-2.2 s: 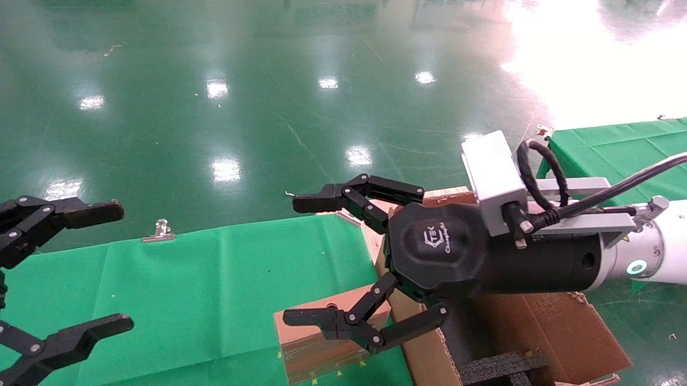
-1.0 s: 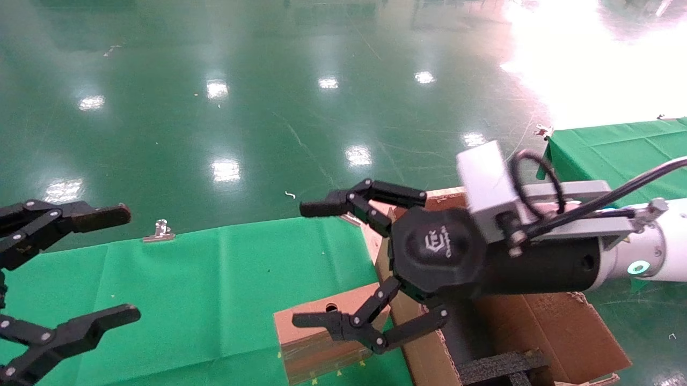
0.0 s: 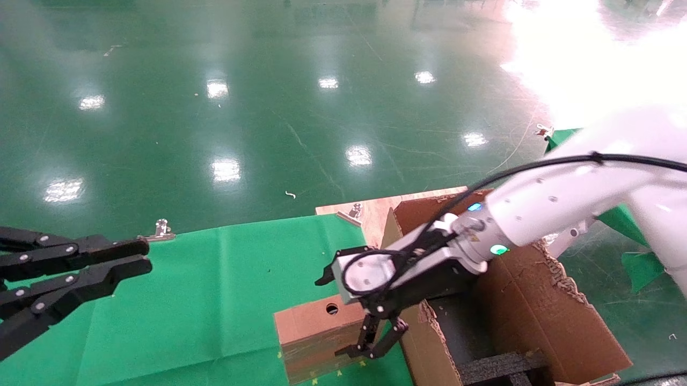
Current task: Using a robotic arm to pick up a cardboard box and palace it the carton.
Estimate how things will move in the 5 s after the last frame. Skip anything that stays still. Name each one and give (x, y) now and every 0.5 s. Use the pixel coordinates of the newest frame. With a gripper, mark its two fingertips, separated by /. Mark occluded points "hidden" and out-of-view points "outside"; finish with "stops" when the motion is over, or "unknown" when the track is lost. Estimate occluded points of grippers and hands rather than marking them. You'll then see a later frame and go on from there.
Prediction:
small brown cardboard box: (331, 331) (331, 331) (331, 331) (331, 331) (328, 309) (323, 274) (337, 195) (412, 180) (485, 202) (530, 241) (529, 237)
robot's left gripper: (63, 289)/(61, 266) (64, 280)/(63, 274) (63, 282)/(63, 272) (60, 300)/(57, 257) (46, 328)/(41, 240) (34, 342)/(30, 234) stops
robot's right gripper: (343, 348)/(327, 293) (349, 341)/(326, 294) (351, 334)/(327, 290) (347, 332)/(327, 295) (340, 325)/(330, 305) (339, 258)/(333, 243) (354, 177)/(348, 161) (424, 168)/(420, 152) (522, 198)/(519, 183) (546, 234)/(543, 219) (547, 235)/(545, 221)

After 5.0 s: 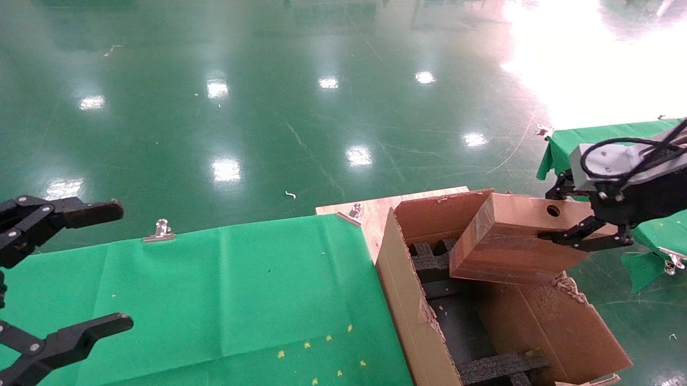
small brown cardboard box: (529, 237) (545, 266) (540, 264) (539, 264) (544, 270) (541, 279) (534, 290) (524, 302) (517, 309) (513, 311) (510, 311)
robot's right gripper: (547, 235)/(545, 221) (549, 254)/(554, 244) (545, 249)/(556, 244) (546, 248)/(557, 244) (546, 255)/(558, 252) (542, 266)/(554, 263) (535, 283)/(546, 280) (523, 302)/(534, 300) (515, 309)/(525, 307) (507, 314)/(516, 312) (506, 311)/(512, 309)

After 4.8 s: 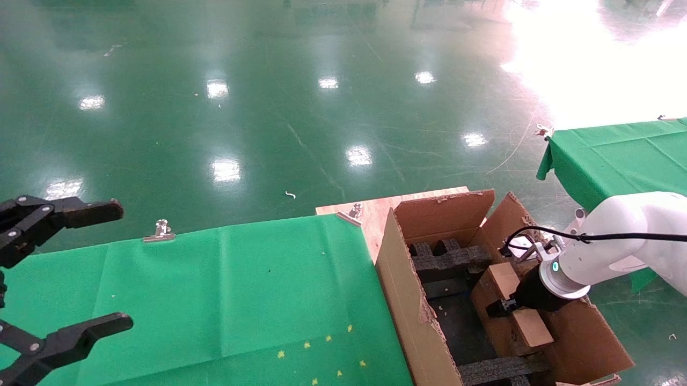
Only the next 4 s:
small brown cardboard box: (510, 311) (511, 311) (504, 306) (498, 308) (492, 312) stops
robot's right gripper: (505, 312)/(513, 310) (506, 311)/(514, 309) (504, 306)/(521, 302) (480, 267)/(509, 261) (414, 216)/(446, 212) (391, 215)/(423, 208) (346, 238)/(374, 223) (301, 264)/(324, 231) (280, 284)/(295, 228)

